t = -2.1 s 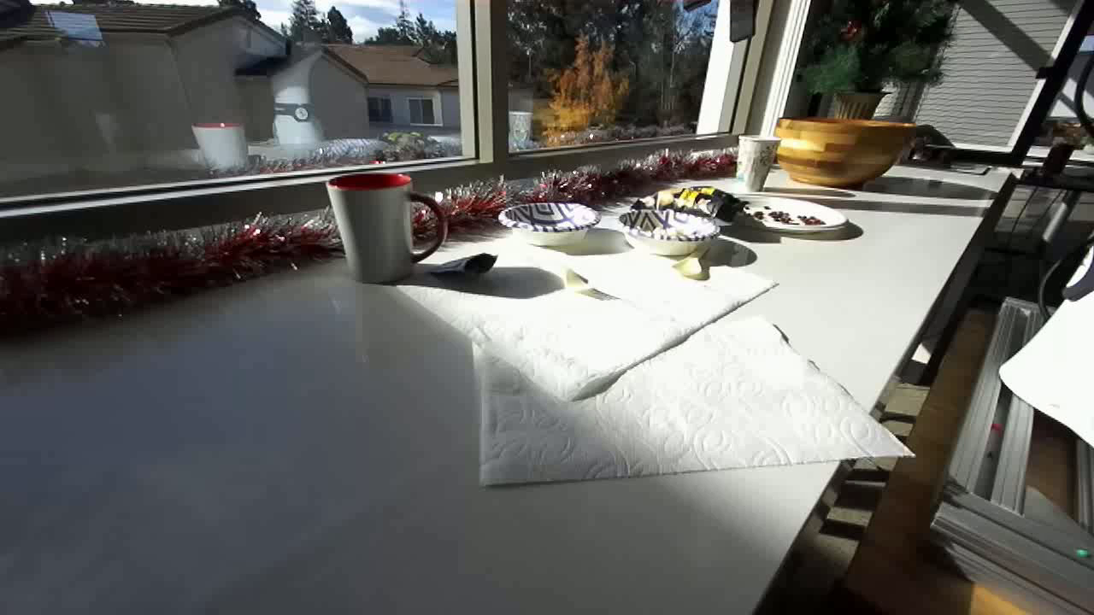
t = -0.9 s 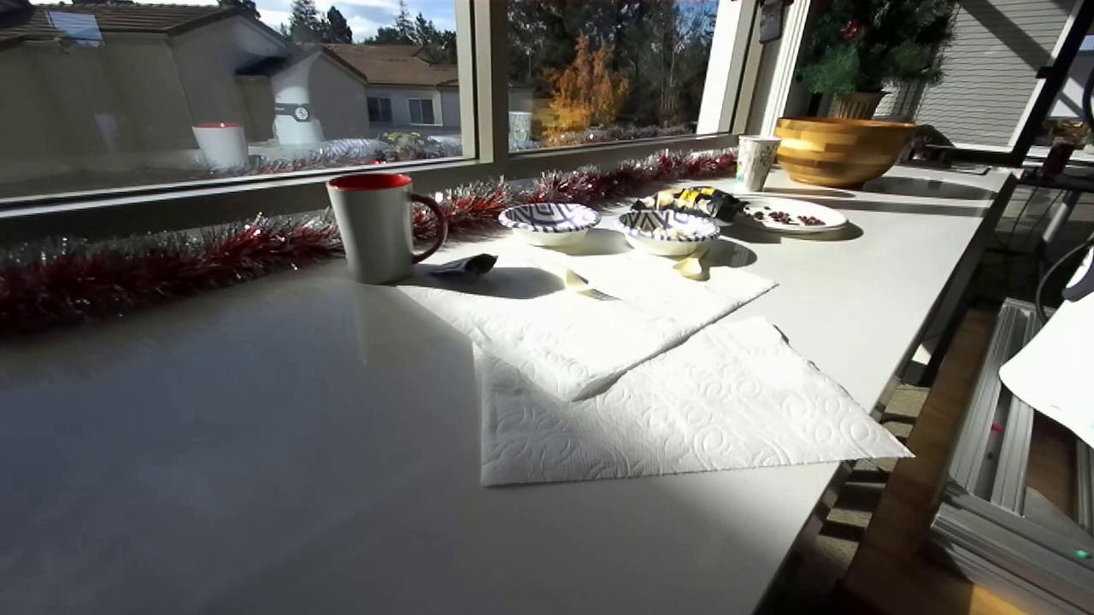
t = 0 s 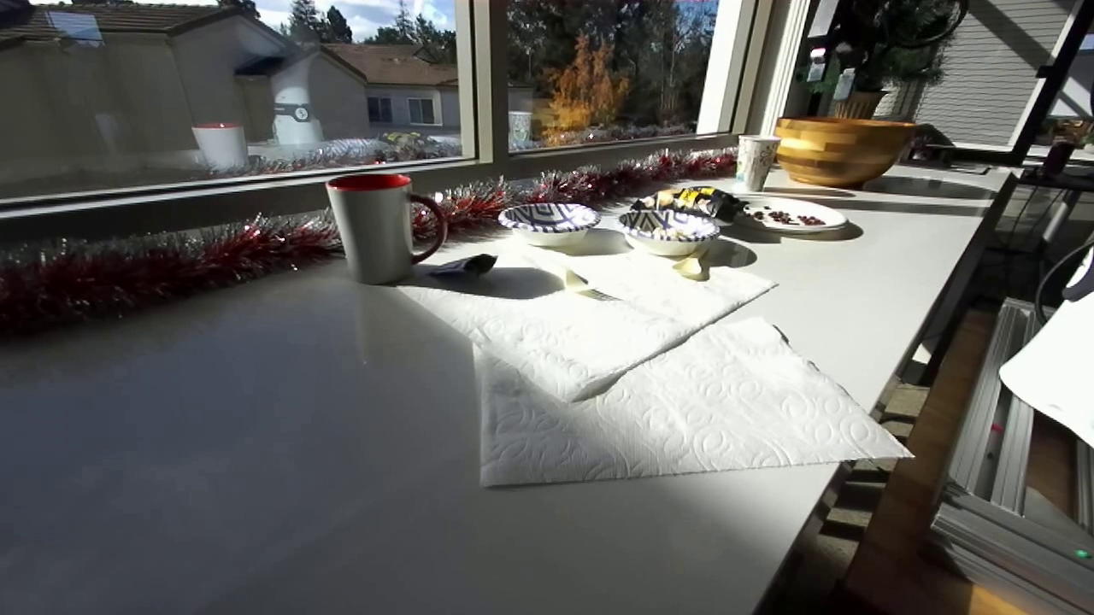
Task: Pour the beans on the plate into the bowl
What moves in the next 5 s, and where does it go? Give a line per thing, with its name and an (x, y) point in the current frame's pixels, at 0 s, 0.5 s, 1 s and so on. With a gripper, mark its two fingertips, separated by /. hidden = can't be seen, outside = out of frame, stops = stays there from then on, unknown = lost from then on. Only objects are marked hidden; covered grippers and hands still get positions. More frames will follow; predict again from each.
gripper: (840, 100)/(816, 84) (841, 123)/(813, 112) (837, 126)/(810, 114) (845, 137)/(824, 113) (829, 180)/(810, 154) (823, 189)/(807, 158) (820, 189)/(806, 159) (811, 202)/(799, 175) (809, 207)/(799, 179) (806, 209)/(797, 179) (801, 213)/(793, 183)

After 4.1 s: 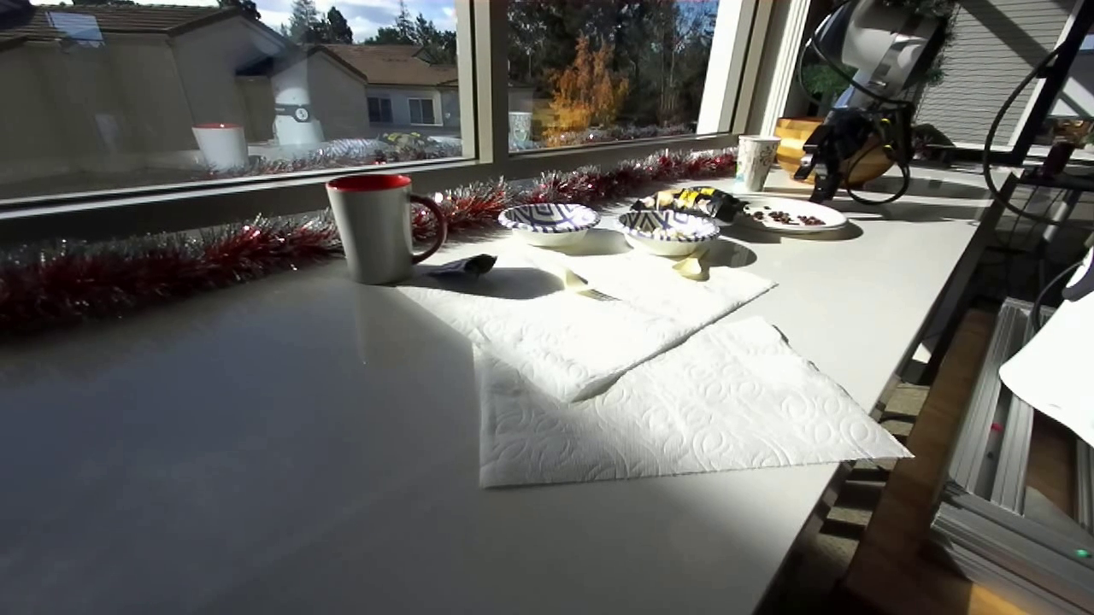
white paper plate: (788, 217) (788, 217) (788, 217) (788, 217) (783, 215) (778, 214) (776, 211) (777, 205) (777, 193) (763, 174) (732, 157)
dark red beans: (788, 219) (788, 219) (788, 219) (788, 219) (783, 217) (778, 216) (776, 213) (777, 207) (775, 196) (762, 176) (732, 161)
gripper: (809, 208)/(800, 179) (804, 210)/(795, 180) (801, 213)/(792, 183) (796, 213)/(788, 183) (789, 212)/(784, 192) (784, 213)/(783, 209) (784, 210)/(783, 208) (786, 203)/(786, 201) (788, 193)/(788, 191) (780, 175)/(780, 173) (750, 161)/(750, 159)

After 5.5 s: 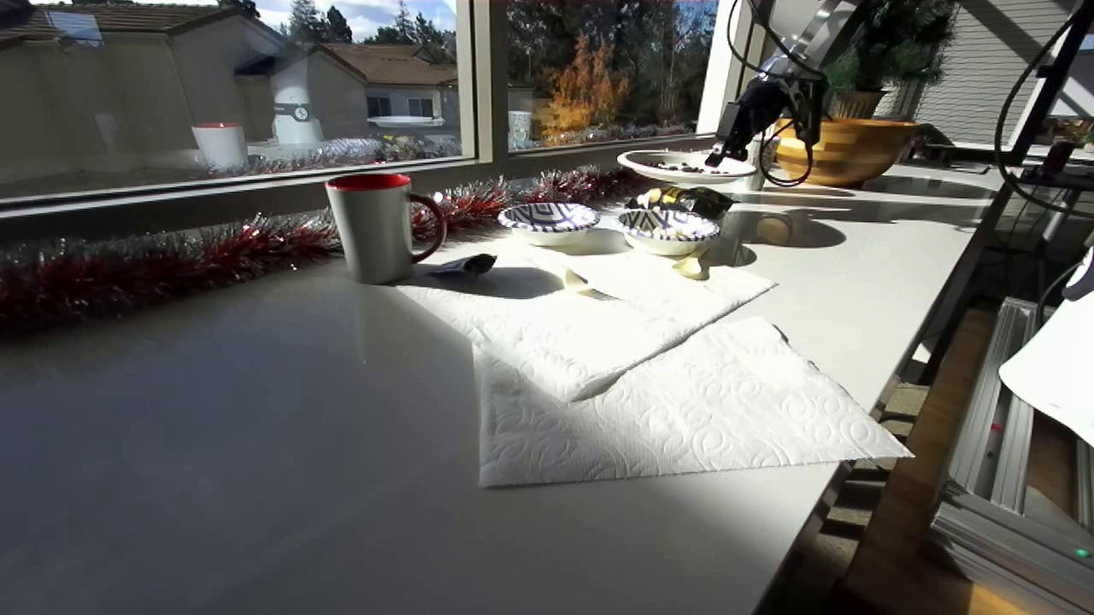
white paper plate: (687, 167) (662, 163) (637, 166) (613, 169) (592, 173) (593, 173) (587, 174) (576, 175) (571, 174) stops
dark red beans: (686, 169) (661, 166) (637, 170) (613, 174) (591, 178) (591, 179) (586, 182) (575, 188) (569, 191) stops
gripper: (711, 168)/(711, 166) (689, 161)/(688, 158) (663, 150)/(662, 148) (636, 151)/(635, 150) (629, 156)/(628, 155) (629, 156)/(628, 155) (624, 157)/(623, 155) (613, 152)/(612, 151) (602, 148)/(600, 147) (602, 144)/(601, 143) (600, 135)/(599, 135)

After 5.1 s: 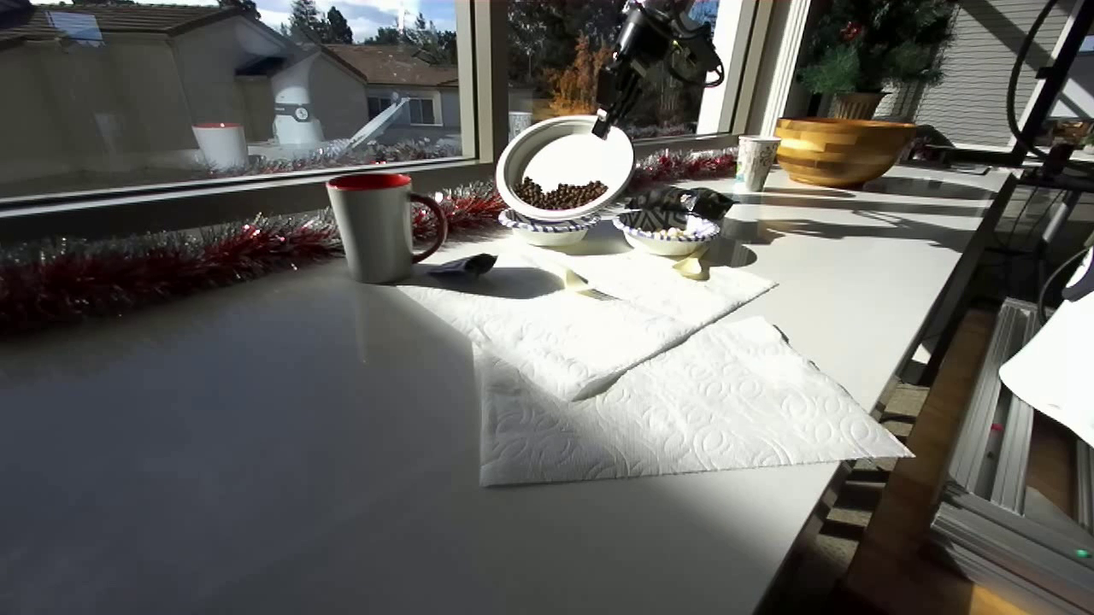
white paper plate: (566, 169) (563, 167) (560, 165) (558, 161) (557, 157) (557, 155) (556, 153) stops
gripper: (600, 135)/(599, 134) (600, 132)/(599, 131) (595, 128)/(593, 128) (591, 115)/(589, 114) (592, 109)/(590, 109) (591, 109)/(589, 109) (589, 104)/(587, 104) (587, 102)/(585, 102) (587, 101)/(586, 102) stops

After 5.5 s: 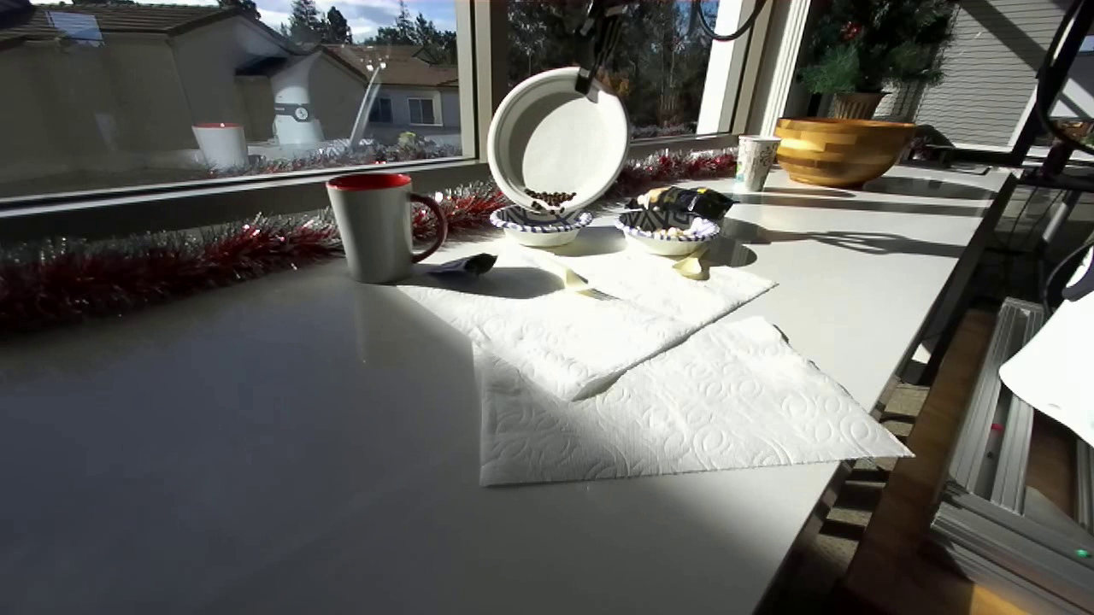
white paper plate: (557, 142) (553, 136) (548, 130) (542, 125) (541, 108) (545, 88) (566, 66) (635, 48) (720, 56) (728, 62) (726, 71)
gripper: (584, 88)/(583, 89) (579, 80)/(577, 81) (571, 72)/(570, 73) (564, 66)/(562, 68) (565, 43)/(564, 45) (567, 43)/(566, 45) (604, 1)/(602, 1) (685, 17)/(683, 16) (776, 48)/(774, 45) (791, 57)/(789, 54) (782, 65)/(780, 63)

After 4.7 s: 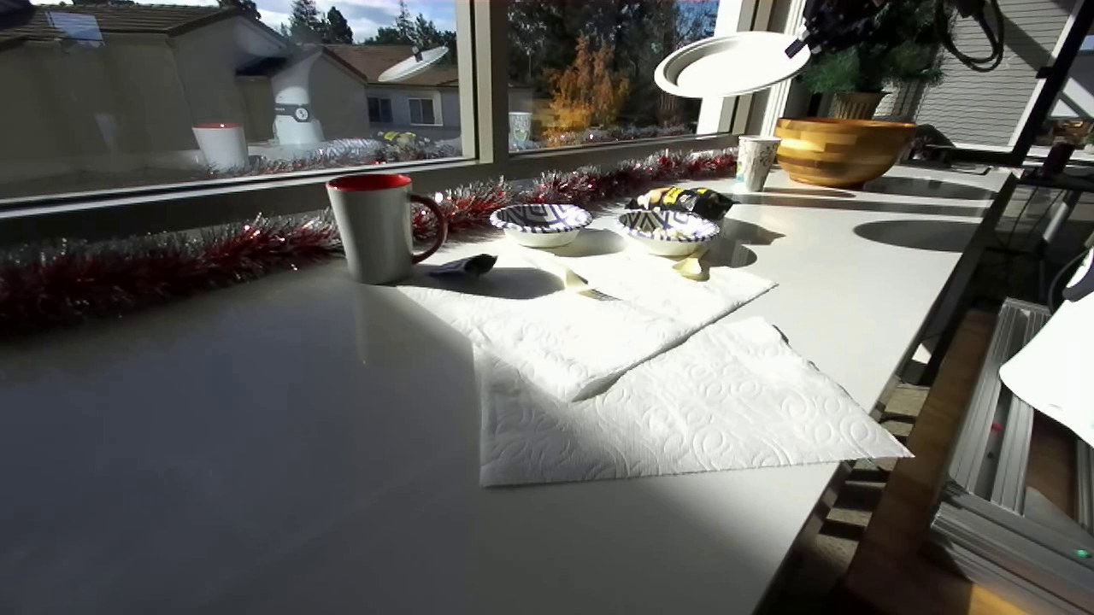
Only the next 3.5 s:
white paper plate: (732, 65) (722, 77) (735, 101) (731, 139) (716, 181) (714, 189) stops
gripper: (790, 58)/(788, 56) (779, 75)/(777, 73) (787, 100)/(785, 98) (782, 135)/(780, 133) (772, 170)/(769, 168) (789, 177)/(765, 166) (810, 142)/(763, 136) (793, 124)/(754, 133)

